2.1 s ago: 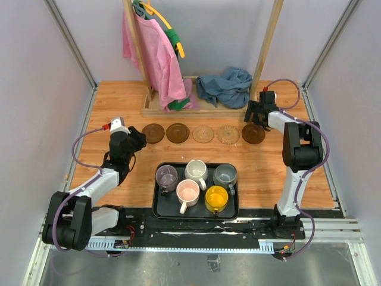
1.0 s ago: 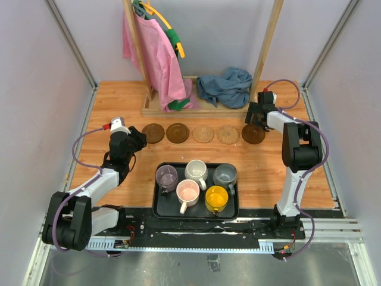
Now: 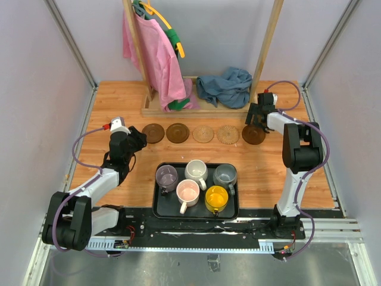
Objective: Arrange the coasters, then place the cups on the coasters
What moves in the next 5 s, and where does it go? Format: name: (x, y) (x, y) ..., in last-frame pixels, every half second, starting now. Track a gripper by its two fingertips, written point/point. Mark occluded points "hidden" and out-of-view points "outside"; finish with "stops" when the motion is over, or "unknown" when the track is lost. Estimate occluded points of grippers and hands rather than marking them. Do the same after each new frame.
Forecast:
robot's left gripper: (138, 137)/(145, 134) (137, 137)/(145, 134) (138, 137)/(145, 134) (137, 135)/(144, 132) (138, 134)/(145, 132) (144, 143)/(157, 140) (144, 145)/(162, 142) (145, 146)/(163, 143) (145, 149)/(163, 146) stops
robot's right gripper: (249, 123)/(266, 128) (250, 123)/(266, 128) (250, 122)/(267, 126) (254, 108)/(273, 112) (256, 126)/(276, 131) (238, 153)/(258, 152) (234, 178)/(251, 176) (228, 187)/(243, 183) (229, 187)/(241, 183) (228, 188)/(238, 185) (224, 187)/(234, 184)

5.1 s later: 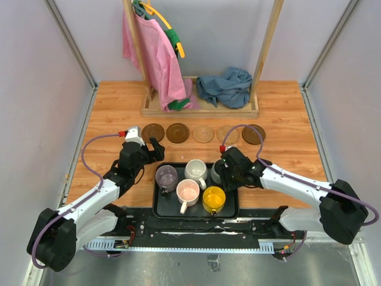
grey mug: (223, 175) (223, 173) (226, 170) (235, 160) (249, 142) (262, 123) (258, 125) stops
robot's right gripper: (223, 186)/(233, 183) (226, 185)/(230, 184) (228, 184)/(231, 182) (238, 177)/(241, 176) (256, 155)/(260, 154) (260, 136)/(264, 136) (256, 138)/(259, 138) stops

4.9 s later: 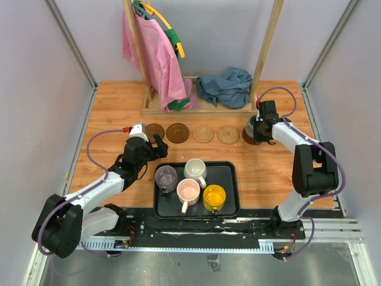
robot's left gripper: (149, 148)/(167, 145) (149, 148)/(167, 145) (148, 146)/(166, 143) (148, 145)/(166, 142) (149, 146)/(167, 143) (150, 148)/(168, 145) (150, 150)/(168, 147) (150, 151)/(168, 149) (151, 152)/(168, 150) (151, 156)/(168, 153) (151, 156)/(168, 153)
robot's right gripper: (255, 140)/(258, 140) (252, 140)/(260, 140) (251, 145)/(266, 145) (252, 139)/(271, 141) (232, 183)/(250, 178) (217, 203)/(234, 190) (209, 204)/(226, 190) (212, 212)/(228, 198) (220, 208)/(240, 197) (224, 209)/(239, 201) (221, 211)/(229, 205)

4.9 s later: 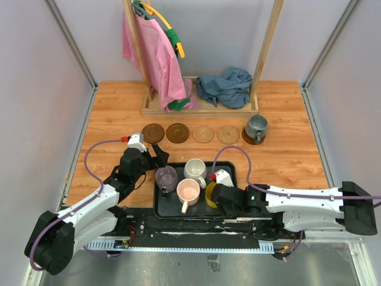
yellow glass mug: (216, 195) (215, 195) (215, 194) (217, 190) (223, 171) (229, 153) (233, 141) hidden (230, 126) stops
robot's left gripper: (151, 156)/(168, 153) (151, 156)/(168, 154) (152, 157)/(169, 154) (152, 157)/(169, 154) (152, 157)/(169, 154) (152, 157)/(169, 154) (154, 151)/(171, 149) (155, 148)/(173, 147) stops
robot's right gripper: (221, 210)/(230, 205) (222, 211)/(228, 207) (221, 210)/(228, 205) (223, 207)/(226, 205) (225, 204)/(228, 202) (230, 176)/(233, 175) (234, 149)/(237, 148) (225, 141)/(227, 141) stops

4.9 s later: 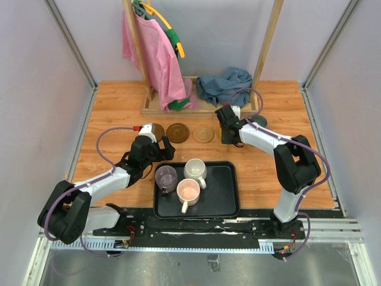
robot's left gripper: (157, 150)/(174, 148) (157, 149)/(174, 148) (157, 150)/(175, 149) (157, 150)/(175, 149) (161, 147)/(178, 148) (166, 150)/(183, 153) (163, 152)/(181, 154) (163, 153)/(180, 154) stops
robot's right gripper: (227, 141)/(230, 141) (228, 140)/(230, 140) (222, 140)/(234, 141) (223, 137)/(238, 138) (226, 138)/(243, 139) (208, 159)/(221, 155) (198, 178)/(211, 170) (199, 185)/(209, 179) (201, 186)/(207, 182) (205, 185)/(207, 184) (204, 163)/(206, 162)

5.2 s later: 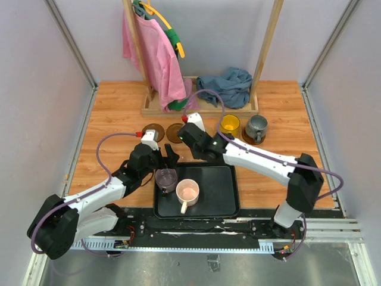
robot's left gripper: (161, 154)/(179, 155) (156, 154)/(175, 155) (155, 155)/(174, 155) (155, 156)/(174, 156) (155, 156)/(174, 157) (155, 156)/(174, 157) (156, 156)/(174, 157) (156, 156)/(174, 156) (154, 153)/(173, 153) (156, 161)/(174, 161) (155, 176)/(173, 174)
robot's right gripper: (197, 150)/(200, 149) (203, 139)/(206, 138) (204, 142)/(207, 142) (205, 143)/(208, 143) (205, 143)/(207, 142) (201, 142)/(209, 141) (201, 143)/(211, 142) (199, 144)/(209, 143) (200, 138)/(218, 136) (219, 141)/(240, 139) (226, 140)/(231, 140)

